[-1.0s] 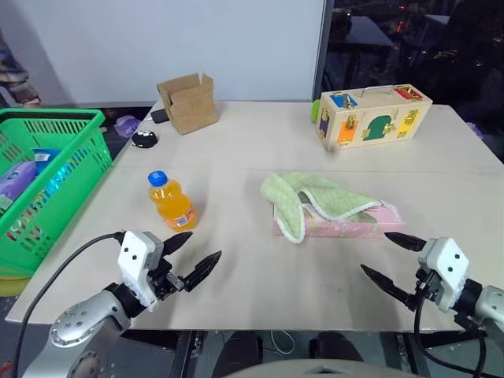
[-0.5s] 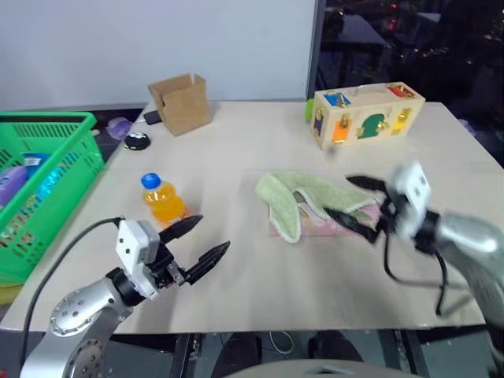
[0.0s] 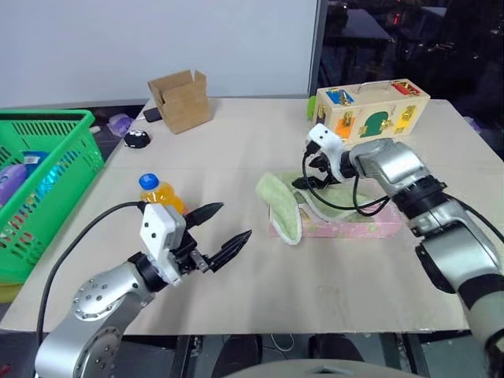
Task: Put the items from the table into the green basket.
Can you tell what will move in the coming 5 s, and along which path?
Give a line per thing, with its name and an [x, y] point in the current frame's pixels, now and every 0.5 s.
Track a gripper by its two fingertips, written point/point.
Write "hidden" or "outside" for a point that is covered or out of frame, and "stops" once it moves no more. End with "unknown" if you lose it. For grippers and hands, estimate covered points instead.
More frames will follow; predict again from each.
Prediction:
light green towel: [312, 202] [346, 176] [380, 150] [477, 191] [479, 209] [471, 203] [453, 189] [420, 176] [435, 178] [433, 177] [449, 190]
long pink box: [334, 220] [342, 222] [350, 224] [323, 217] [329, 218] [322, 217] [308, 216] [286, 215] [294, 213] [294, 213] [221, 158]
orange drink bottle: [164, 205] [173, 201] [183, 197] [146, 212] [154, 209] [146, 211] [123, 223] [93, 243] [106, 233] [106, 233] [126, 223]
left gripper: [224, 203]/[252, 230] [224, 202]/[252, 229] [224, 200]/[253, 228] [243, 184]/[267, 216] [247, 196]/[269, 228] [265, 191]/[280, 225] [286, 196]/[295, 228] [285, 201]/[291, 231] [281, 189]/[292, 217] [273, 202]/[280, 232] [209, 149]/[220, 178]
right gripper: [309, 165]/[291, 183] [370, 136]/[360, 148] [432, 107]/[429, 112] outside [456, 192]/[458, 198] [432, 196]/[403, 218] [395, 213]/[369, 242] [385, 212]/[358, 243] [385, 197]/[361, 225] [386, 203]/[361, 232] [350, 180]/[328, 212]

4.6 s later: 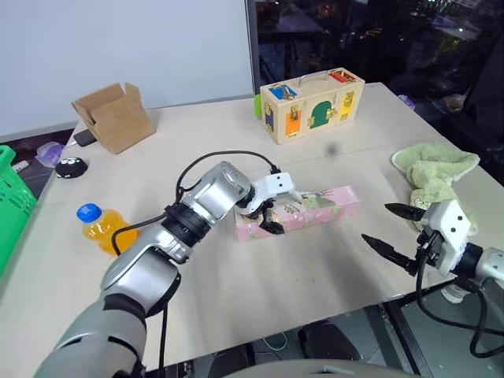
light green towel: [436, 178] [453, 193] [470, 208] [485, 222] [487, 230] [488, 235] [488, 233] [488, 228] [487, 226] stops
long pink box: [297, 213] [201, 144] [106, 76] [2, 64] [2, 91] [20, 140] [45, 163] [44, 166] [41, 167] [36, 167] [31, 167]
orange drink bottle: [110, 231] [130, 221] [150, 211] [170, 201] [180, 197] [185, 194] [183, 195] [180, 196] [178, 198] [117, 155] [25, 88]
left gripper: [276, 202]/[283, 232] [192, 135]/[204, 165] [107, 68]/[124, 98] [3, 46]/[27, 76] outside outside [115, 170]/[143, 182] [147, 188]/[174, 204] [168, 189]/[194, 205] [113, 146]/[138, 156] [22, 77]/[46, 82]
right gripper: [384, 205]/[361, 234] [341, 174]/[319, 206] [298, 142]/[278, 179] [257, 132]/[240, 173] [249, 143]/[236, 190] [247, 152]/[237, 200] [261, 158]/[252, 204] [277, 165]/[267, 209] [280, 168]/[270, 211] [269, 156]/[257, 201] [247, 133]/[231, 181]

